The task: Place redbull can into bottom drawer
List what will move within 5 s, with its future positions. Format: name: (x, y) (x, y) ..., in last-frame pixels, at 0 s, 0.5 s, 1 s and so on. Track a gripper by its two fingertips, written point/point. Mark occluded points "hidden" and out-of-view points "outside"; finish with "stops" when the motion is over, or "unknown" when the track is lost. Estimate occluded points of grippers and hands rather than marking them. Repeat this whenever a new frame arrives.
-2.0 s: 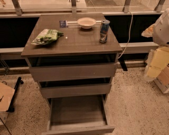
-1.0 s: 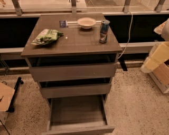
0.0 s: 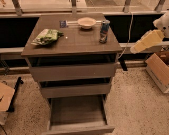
blue and silver Red Bull can: (104, 31) (104, 31) (104, 31) (104, 31) (104, 31) (104, 31) (104, 31) (104, 34) (101, 38) (95, 45) (86, 54)
robot gripper with yellow fingers: (132, 50)/(137, 43) (127, 49)/(132, 42) (111, 45)/(117, 38) (100, 41)/(105, 34) (96, 35)/(102, 30) (96, 33)/(101, 28) (99, 32)/(101, 29) (100, 34)/(102, 31) (96, 39)/(98, 35) (90, 46)/(92, 41) (81, 54)/(84, 50)

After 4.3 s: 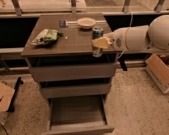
blue and silver Red Bull can: (98, 42) (89, 51) (80, 60) (74, 66) (75, 75) (79, 87) (84, 94) (90, 101) (93, 103) (91, 103) (90, 103)
robot gripper with yellow fingers: (93, 43)/(95, 39) (84, 52)/(87, 47) (75, 60)/(78, 55) (69, 66)/(72, 61) (70, 75)/(73, 70) (74, 87)/(77, 82) (80, 95)/(83, 90) (87, 102)/(90, 97) (90, 104)/(93, 100) (88, 105)/(92, 100) (87, 105)/(91, 100)

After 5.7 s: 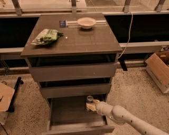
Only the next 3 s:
blue and silver Red Bull can: (89, 104) (89, 105) (89, 106) (89, 107) (88, 108) stops
robot gripper with yellow fingers: (87, 105)/(90, 100) (87, 106)/(90, 102) (86, 108)/(90, 103) (86, 109)/(90, 104) (86, 110)/(90, 105) (86, 110)/(89, 106) (85, 111)/(88, 106)

